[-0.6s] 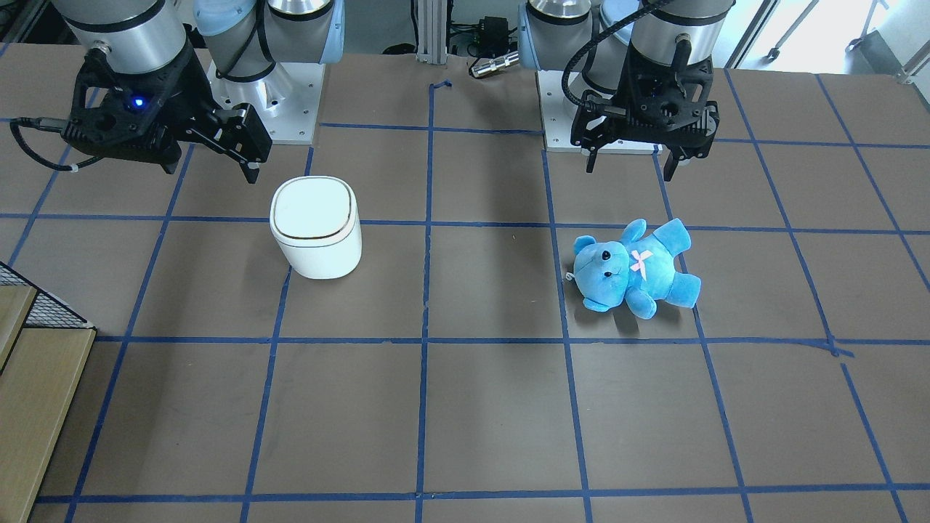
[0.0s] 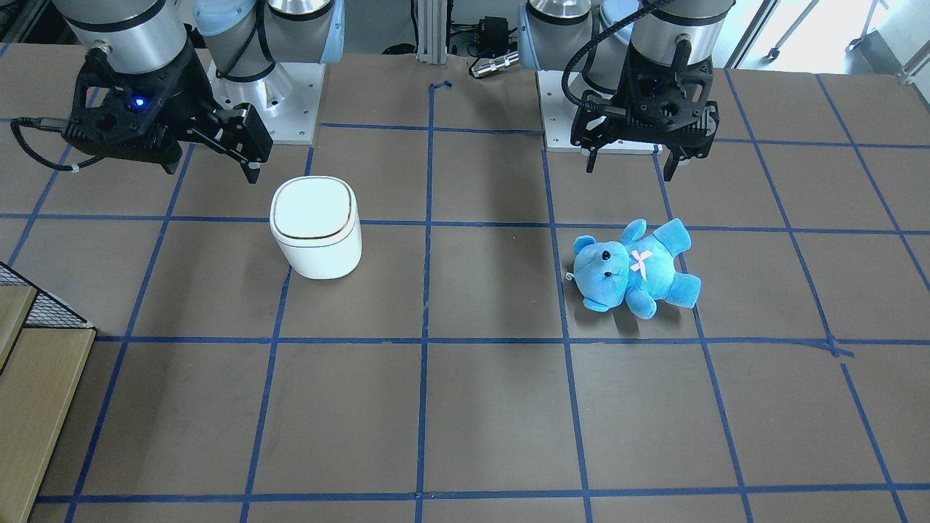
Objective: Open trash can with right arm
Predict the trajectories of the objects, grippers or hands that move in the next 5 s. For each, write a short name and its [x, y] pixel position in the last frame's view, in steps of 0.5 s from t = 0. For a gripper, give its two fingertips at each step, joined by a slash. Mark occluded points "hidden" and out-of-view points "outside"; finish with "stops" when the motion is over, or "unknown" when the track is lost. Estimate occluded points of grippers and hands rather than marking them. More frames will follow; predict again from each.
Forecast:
robot's right gripper: [251, 177]/[177, 167] [251, 177]/[176, 167] [249, 178]/[174, 168] [248, 178]/[174, 167] [249, 178]/[175, 167] [250, 179]/[176, 168] [251, 178]/[177, 167] [252, 178]/[183, 167] [247, 177]/[210, 171] [242, 172]/[242, 171] [266, 175]/[265, 175]

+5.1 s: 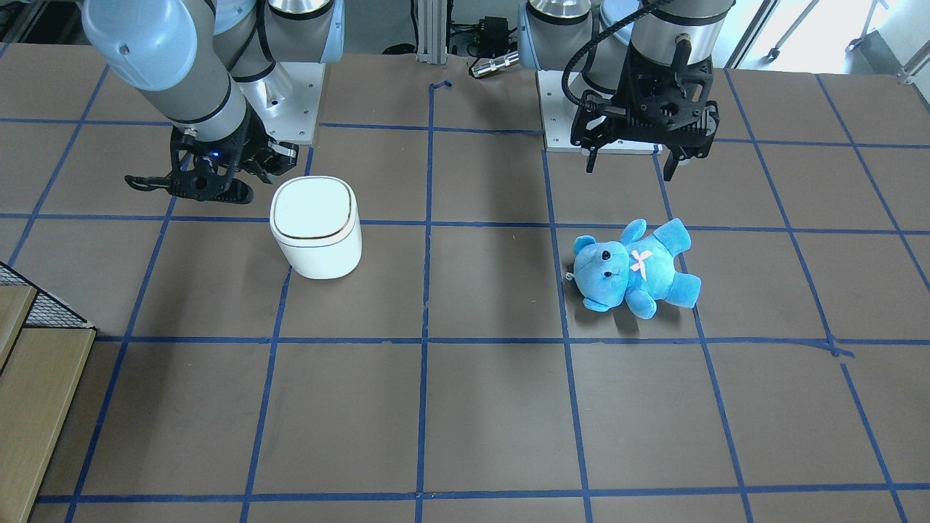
robot's right gripper: [269, 176]/[268, 176] [280, 183]/[280, 183] [285, 189]/[284, 189] [288, 192]/[288, 192] [289, 193]/[289, 193] [290, 195]/[289, 195] [286, 198]/[274, 196] [279, 177]/[218, 166] [259, 181]/[187, 169] [254, 184]/[180, 172] [252, 177]/[179, 165]

